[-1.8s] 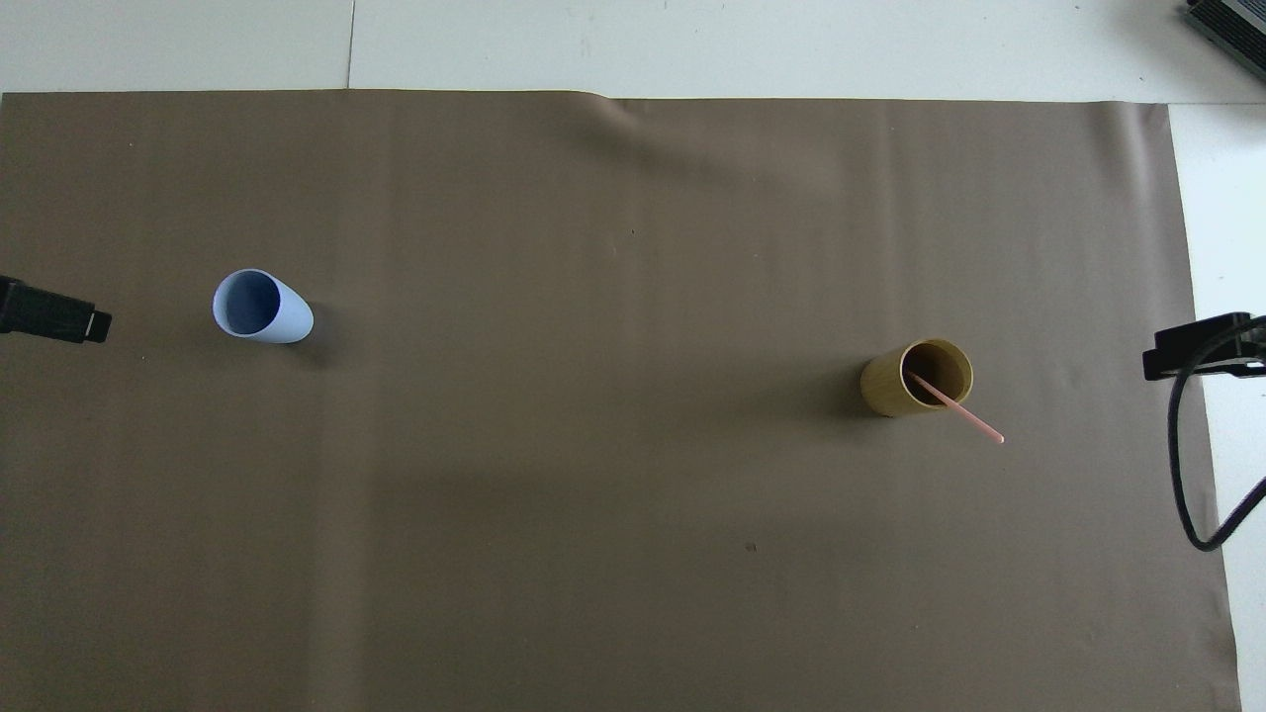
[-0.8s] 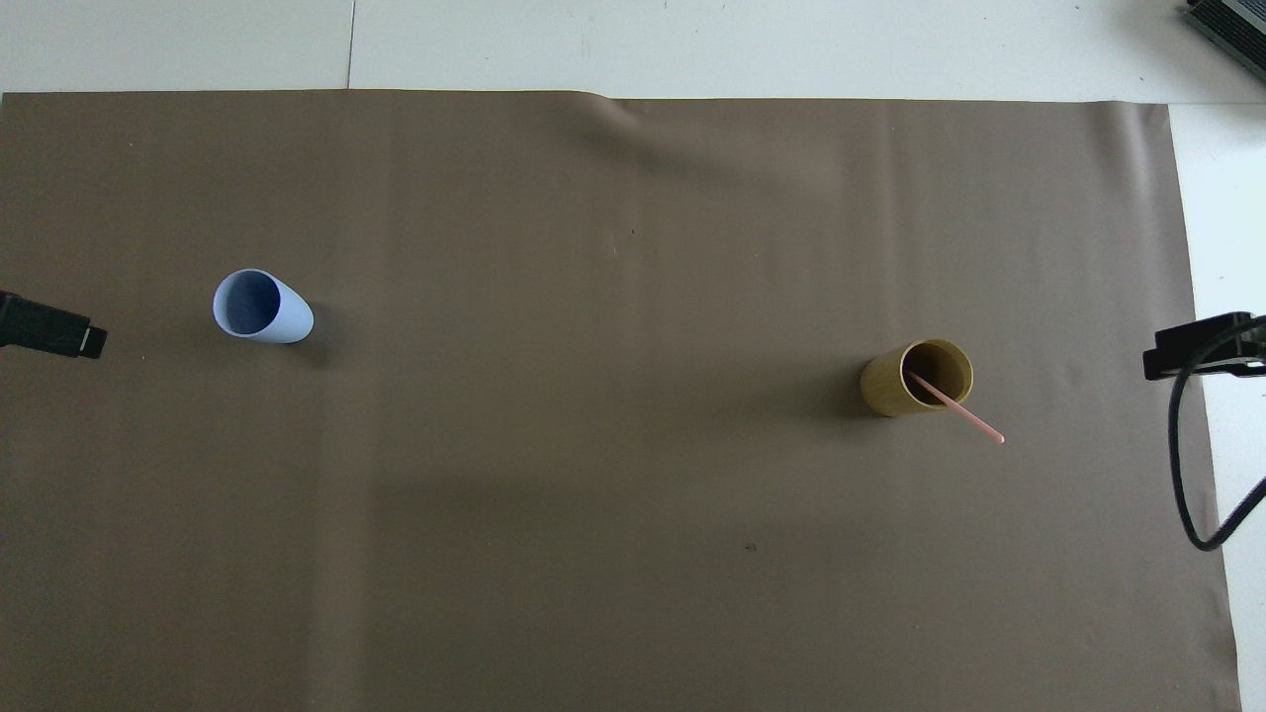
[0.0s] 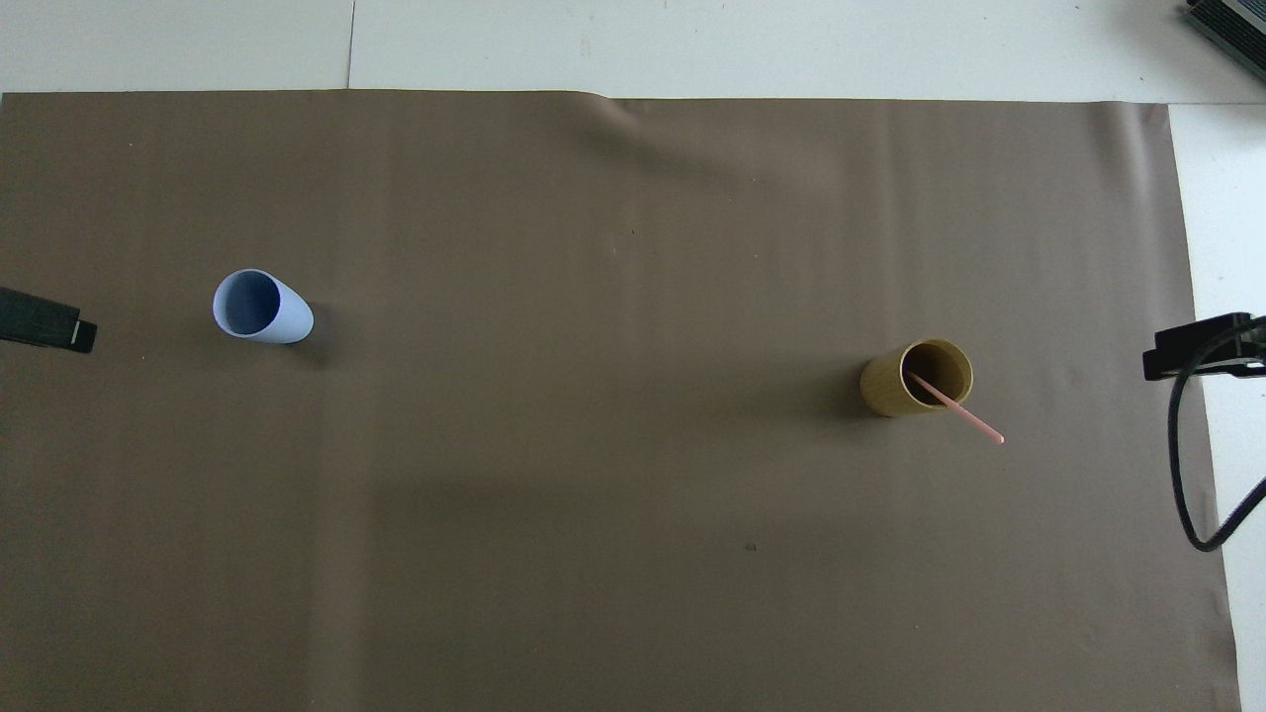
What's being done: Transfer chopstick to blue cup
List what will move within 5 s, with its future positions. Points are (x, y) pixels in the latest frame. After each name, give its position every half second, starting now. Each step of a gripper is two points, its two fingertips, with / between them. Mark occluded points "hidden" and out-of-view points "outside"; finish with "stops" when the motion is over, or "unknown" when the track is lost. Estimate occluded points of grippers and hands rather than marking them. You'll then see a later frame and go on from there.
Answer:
blue cup: (263, 307) (263, 307) (263, 307) (263, 307) (263, 307) (263, 307) (263, 307) (265, 305) (325, 308) (477, 347) (591, 396)
robot's left gripper: (82, 337)/outside (80, 331)/outside (78, 323)/outside (83, 300)/outside (134, 264)/(33, 256) (206, 289)/(122, 284) (249, 301)/(180, 298) (233, 303)/(225, 302) (268, 304)/(264, 303) (456, 341)/(452, 341) (574, 400)/(570, 400)

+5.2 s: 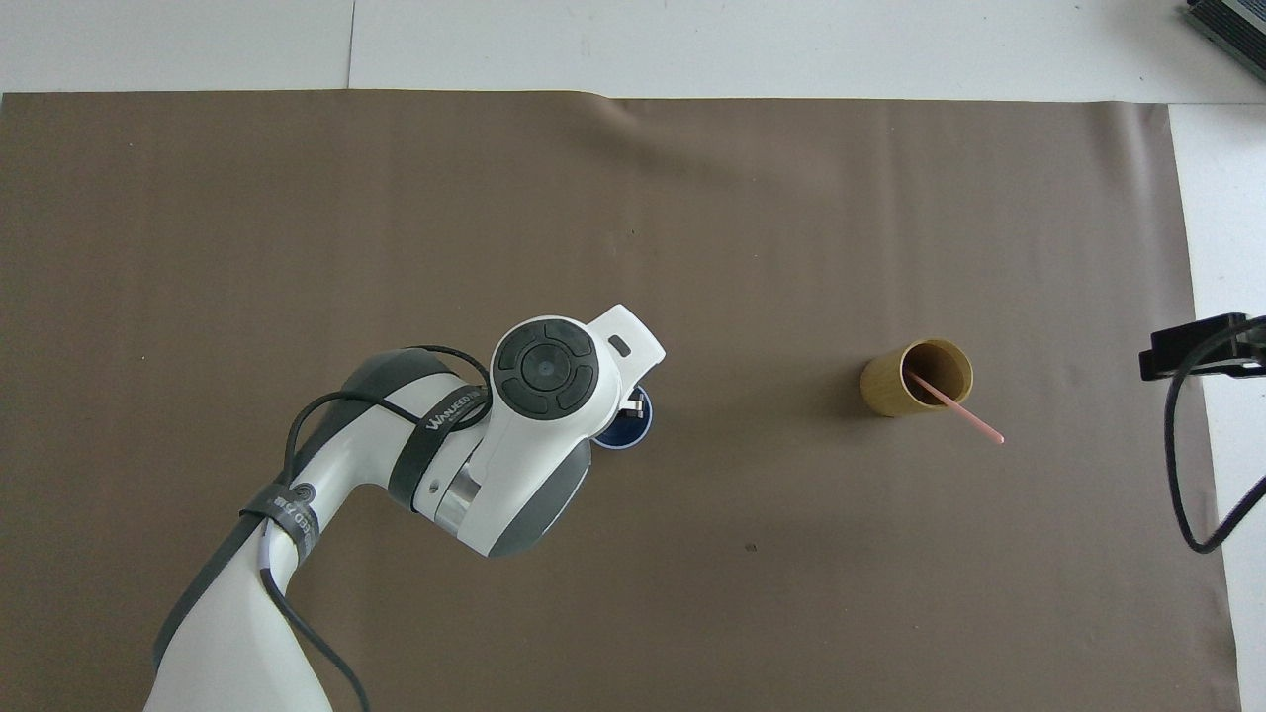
pink chopstick: (949, 401) (949, 401) (949, 401) (949, 401) (949, 401) (949, 401) (949, 401) (959, 400) (981, 399) (1032, 426) (905, 406)
robot's left gripper: (590, 407)/(581, 407) (602, 386)/(533, 384) (431, 347)/(342, 338) (211, 299)/(109, 281) (114, 314)/(4, 300) stops
robot's right gripper: outside/(1150, 367) (1226, 383)/(1112, 383) (1065, 374)/(974, 381) (989, 397)/(908, 409) (1006, 418)/(934, 432) (992, 428)/(955, 435) (988, 425)/(964, 430) (985, 426)/(973, 428) (1021, 427)/(1013, 428) (1086, 461)/(1076, 462) (929, 444)/(919, 442)

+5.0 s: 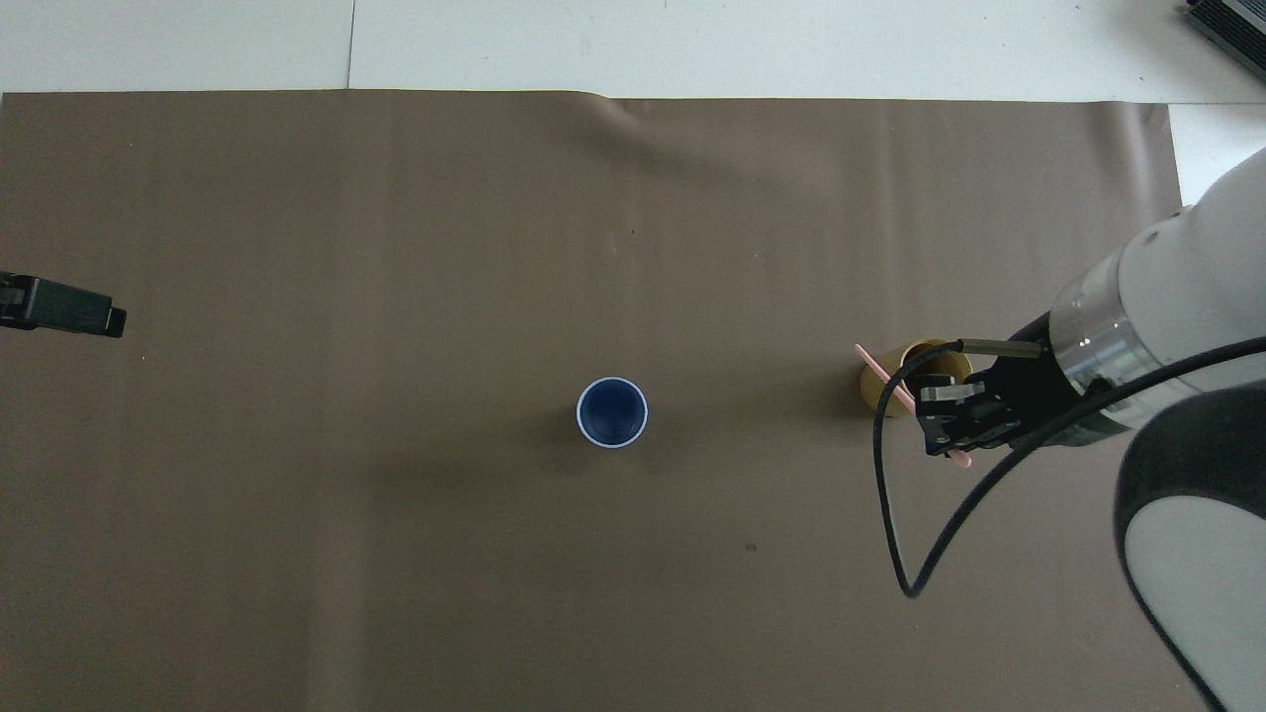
pink chopstick: (912, 405) (718, 428) (611, 461) (599, 469) (600, 468) (602, 458) (607, 453) (605, 475) stops
robot's right gripper: (933, 444)/(923, 443) (728, 467)/(718, 464) (596, 513)/(587, 510) (601, 524)/(592, 520) (598, 519)/(590, 516) (603, 506)/(595, 502) (609, 492)/(595, 485) (652, 492)/(573, 457) (795, 393)/(695, 372) (964, 334)/(853, 314) (1100, 309)/(981, 279)

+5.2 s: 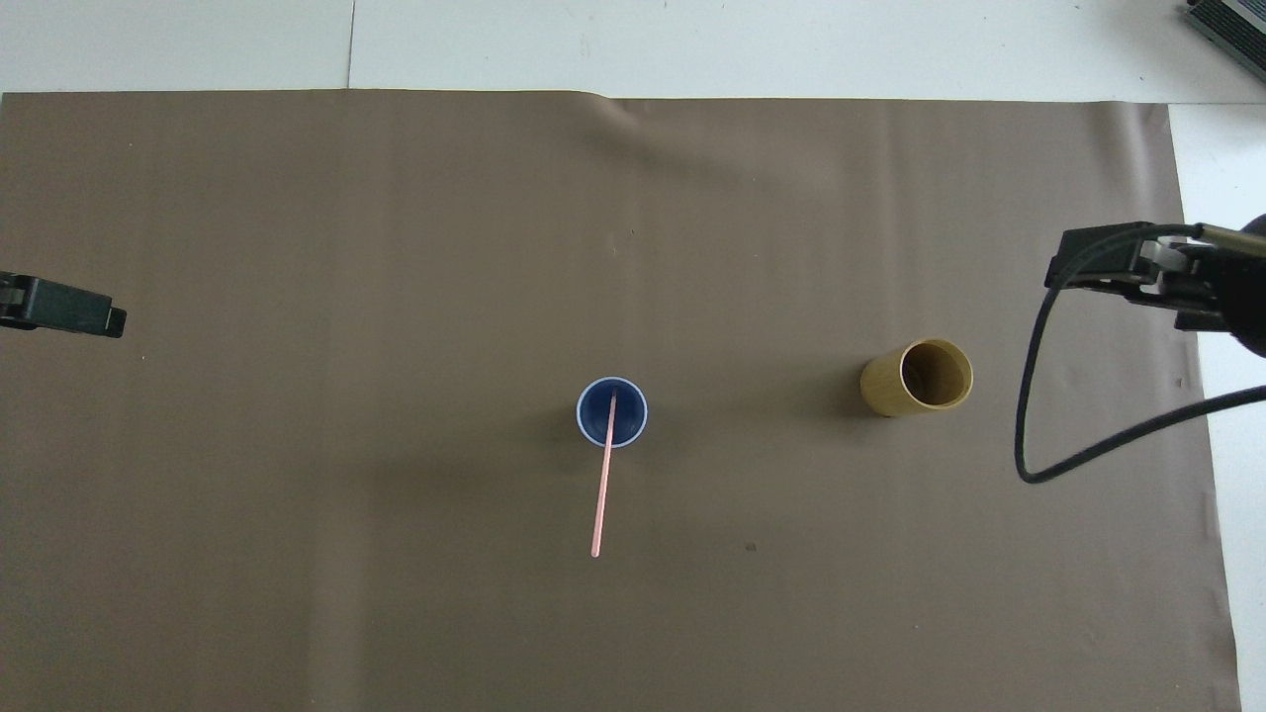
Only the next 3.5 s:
robot's right gripper: (1184, 314)/(1061, 276) outside/(1165, 328) (1240, 374)/(1123, 348) (1249, 364)/(1130, 344) (1264, 365)/(1148, 342) (1247, 380)/(1130, 360) (1258, 382)/(1139, 361) (1258, 375)/(1139, 355)

